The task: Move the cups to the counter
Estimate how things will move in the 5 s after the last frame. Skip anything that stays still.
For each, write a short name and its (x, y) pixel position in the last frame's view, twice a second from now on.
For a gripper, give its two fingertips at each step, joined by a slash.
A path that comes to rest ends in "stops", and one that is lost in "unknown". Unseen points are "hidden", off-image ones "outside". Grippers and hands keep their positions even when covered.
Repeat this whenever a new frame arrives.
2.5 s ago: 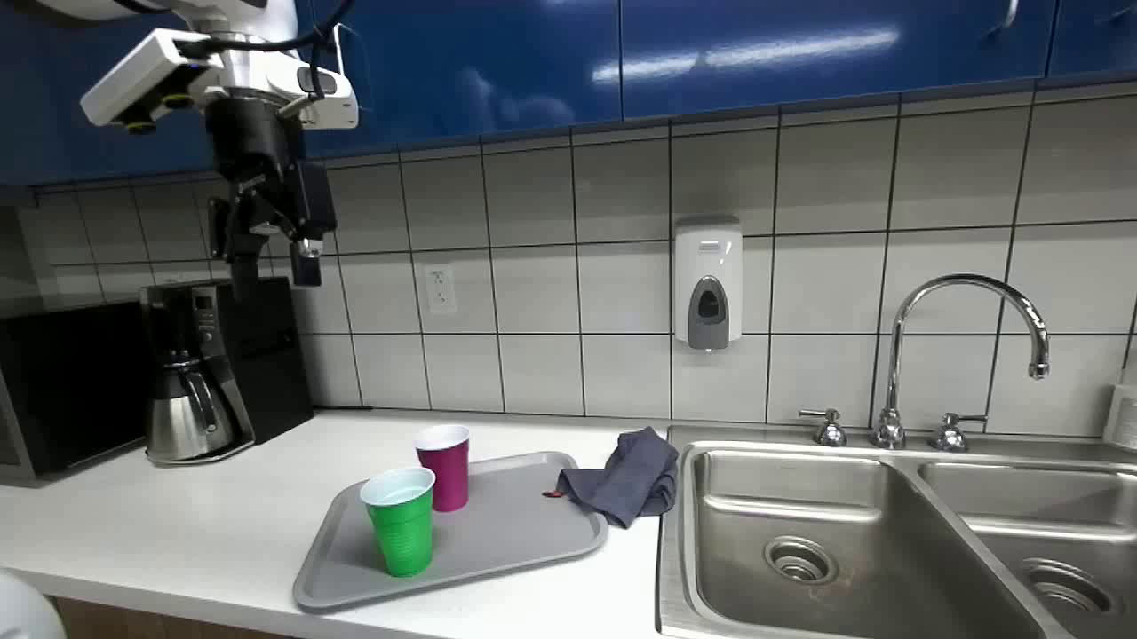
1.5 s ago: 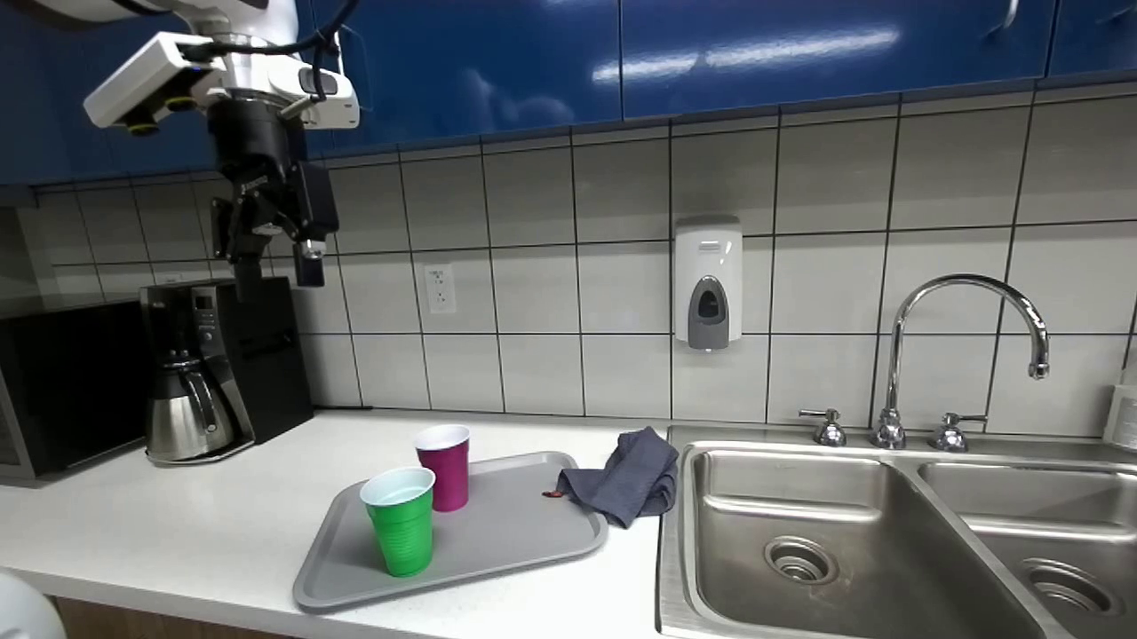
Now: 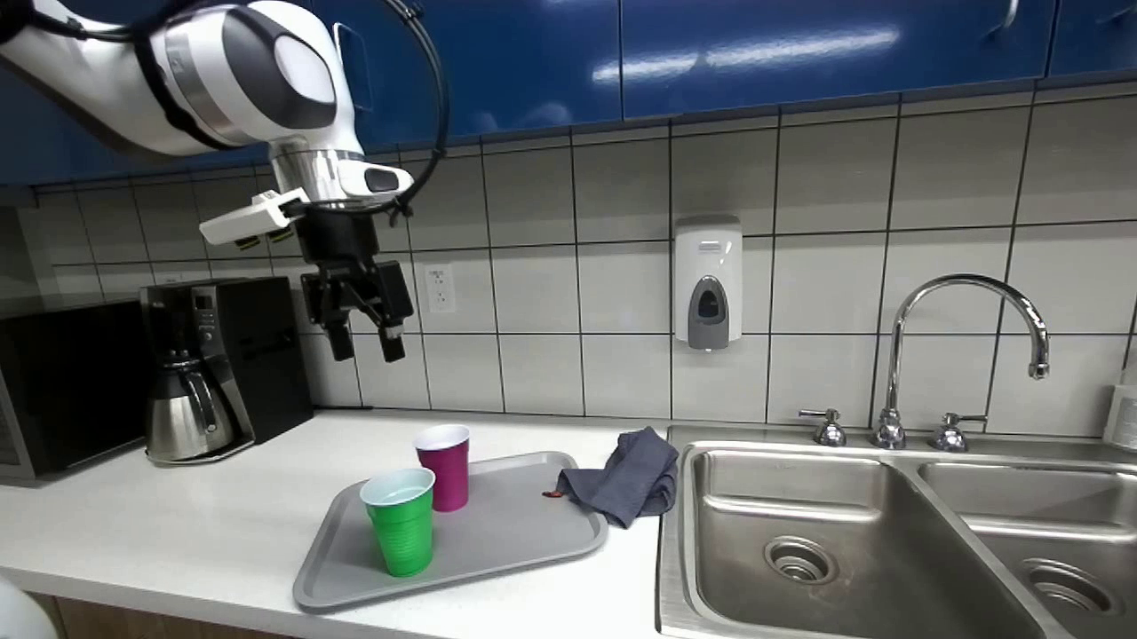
green plastic cup: (401, 520) (401, 520) (401, 520) (401, 520) (401, 520) (401, 520) (401, 520) (401, 520) (402, 515) (403, 510) (402, 489)
gripper: (399, 359)/(348, 359) (417, 393)/(370, 389) (431, 414)/(385, 410) (439, 434)/(393, 429) (440, 457)/(395, 450) (446, 479)/(400, 472) (455, 499)/(409, 492) (450, 518)/(416, 511) (432, 520)/(425, 519) (426, 512)/(424, 511) (422, 484)/(420, 483)

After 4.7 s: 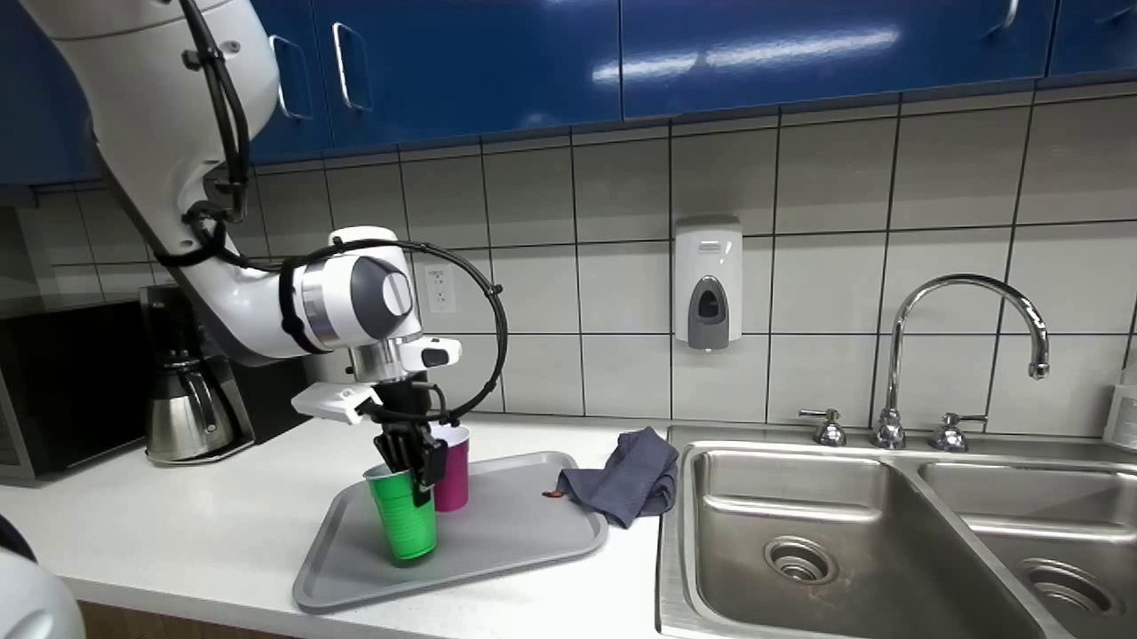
green plastic cup: (403, 508) (402, 480) (417, 470) (446, 475) (477, 488) (510, 504) (535, 519) (557, 534) (565, 557) (568, 563) (568, 566)
gripper: (425, 505)/(422, 504) (422, 476)/(419, 475) (434, 467)/(432, 467) (464, 474)/(462, 472) (493, 487)/(491, 485) (527, 505)/(524, 503) (552, 519)/(550, 517) (573, 536)/(571, 534) (578, 562)/(576, 560) (580, 575)/(573, 564) (585, 571)/(564, 538)

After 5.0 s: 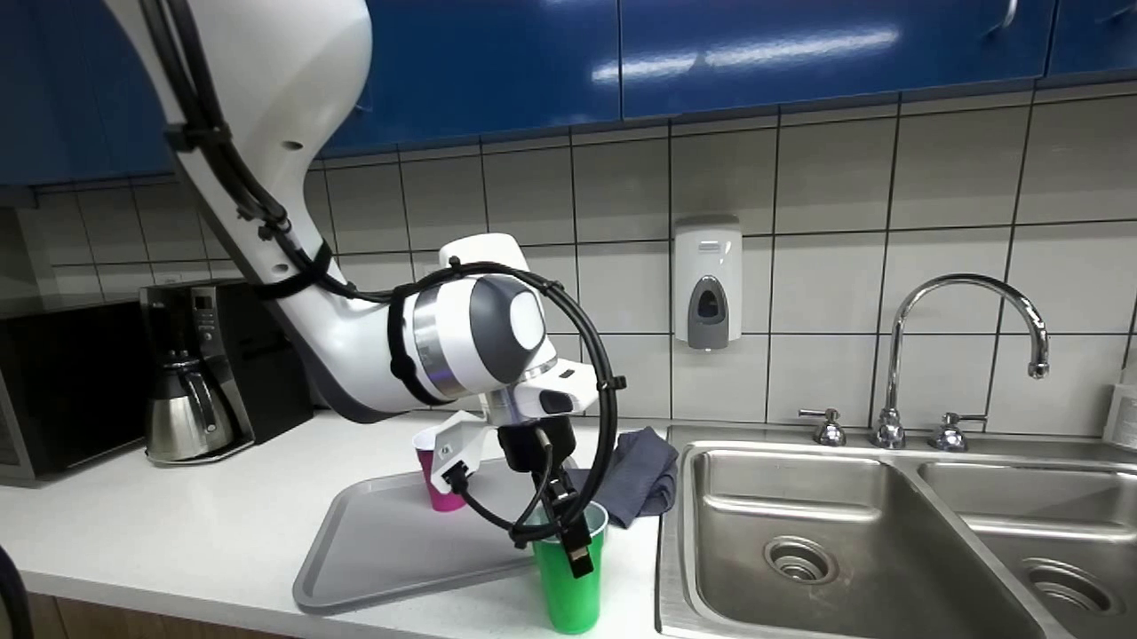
gripper: (585, 571)/(564, 538) (580, 534)/(555, 497) (557, 490)/(532, 459) (537, 471)/(513, 443) (512, 448)/(488, 422) (495, 435)/(468, 412) (480, 439)/(451, 419) (475, 447)/(444, 429) (472, 458)/(440, 441) (473, 470)/(446, 456) (465, 469)/(457, 465)

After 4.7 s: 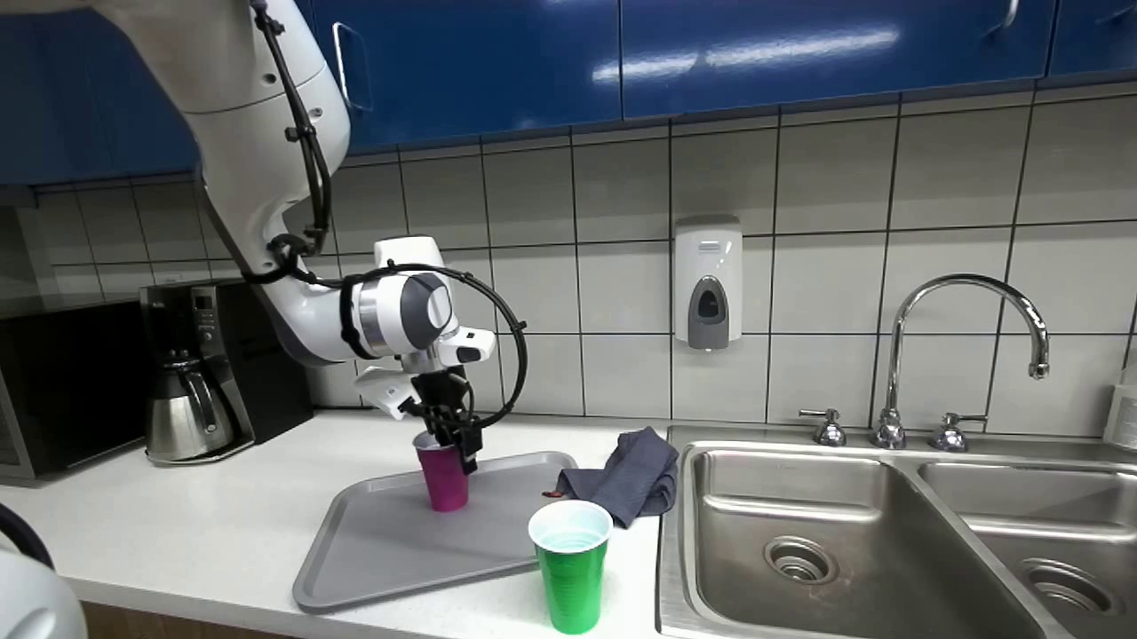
magenta plastic cup: (444, 467) (444, 468) (441, 462) (437, 455) (425, 442) (401, 437) (372, 438) (335, 435) (299, 433) (281, 441) (273, 453)
gripper: (471, 471)/(451, 459) (460, 466)/(459, 465) (456, 462)/(455, 461) (452, 450)/(451, 450) (443, 437)/(441, 436) (418, 431)/(417, 431) (392, 431)/(391, 431) (357, 429)/(355, 429) (317, 423)/(316, 423) (303, 429)/(302, 428) (296, 443)/(295, 442)

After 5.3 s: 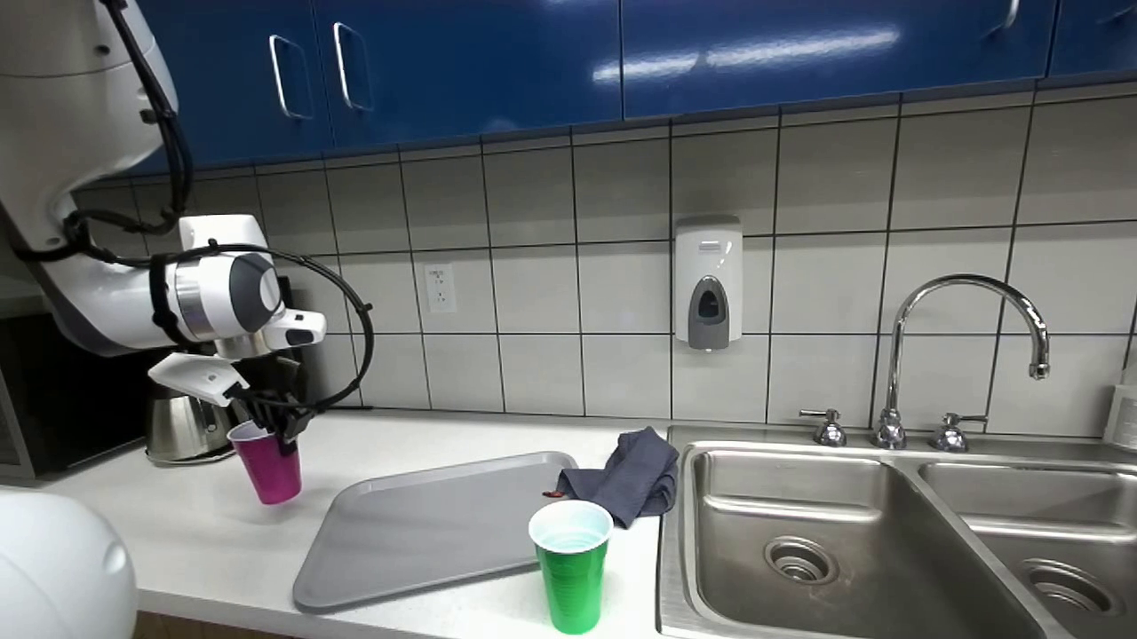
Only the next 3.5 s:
magenta plastic cup: (268, 460) (264, 474) (261, 483) (262, 491) (266, 499) stops
gripper: (291, 451)/(289, 450) (288, 464)/(286, 464) (283, 475)/(282, 474) (280, 485)/(279, 484) (282, 495)/(273, 490) (292, 487)/(263, 471) (296, 463)/(259, 444) (311, 443)/(275, 423)

